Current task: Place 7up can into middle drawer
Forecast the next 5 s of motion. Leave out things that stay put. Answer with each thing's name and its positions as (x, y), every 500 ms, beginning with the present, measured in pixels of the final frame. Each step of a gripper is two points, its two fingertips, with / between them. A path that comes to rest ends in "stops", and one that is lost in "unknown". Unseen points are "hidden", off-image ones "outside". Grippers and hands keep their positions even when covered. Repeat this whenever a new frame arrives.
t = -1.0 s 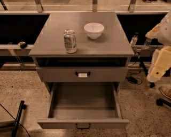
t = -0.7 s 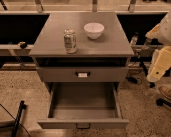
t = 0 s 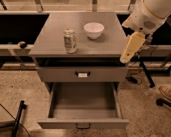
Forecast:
7up can: (70, 41) (70, 41) (70, 41) (70, 41) (70, 41) (70, 41) (68, 42) (66, 44) (65, 47) (80, 60) (85, 66)
robot gripper: (123, 61)/(123, 25) (111, 57)/(112, 22) (103, 56)/(106, 22) (86, 49)/(92, 17) (71, 46)/(83, 19) (60, 45)/(72, 25) (56, 42)/(65, 29) (56, 42)/(63, 33) (56, 46)/(62, 36) (71, 61)/(75, 48) (77, 68)/(80, 55)

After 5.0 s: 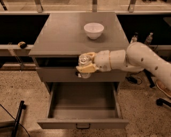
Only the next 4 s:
7up can: (85, 66) (87, 84) (88, 89) (87, 95) (85, 101) (84, 103) (83, 106) (81, 109) (82, 109)
robot gripper: (77, 68)/(80, 55) (81, 86)/(83, 74) (81, 90)/(83, 79) (80, 96)/(83, 86) (79, 103)/(82, 94) (78, 105)/(81, 96) (77, 109)/(79, 98) (77, 114)/(78, 100) (79, 118)/(81, 95)

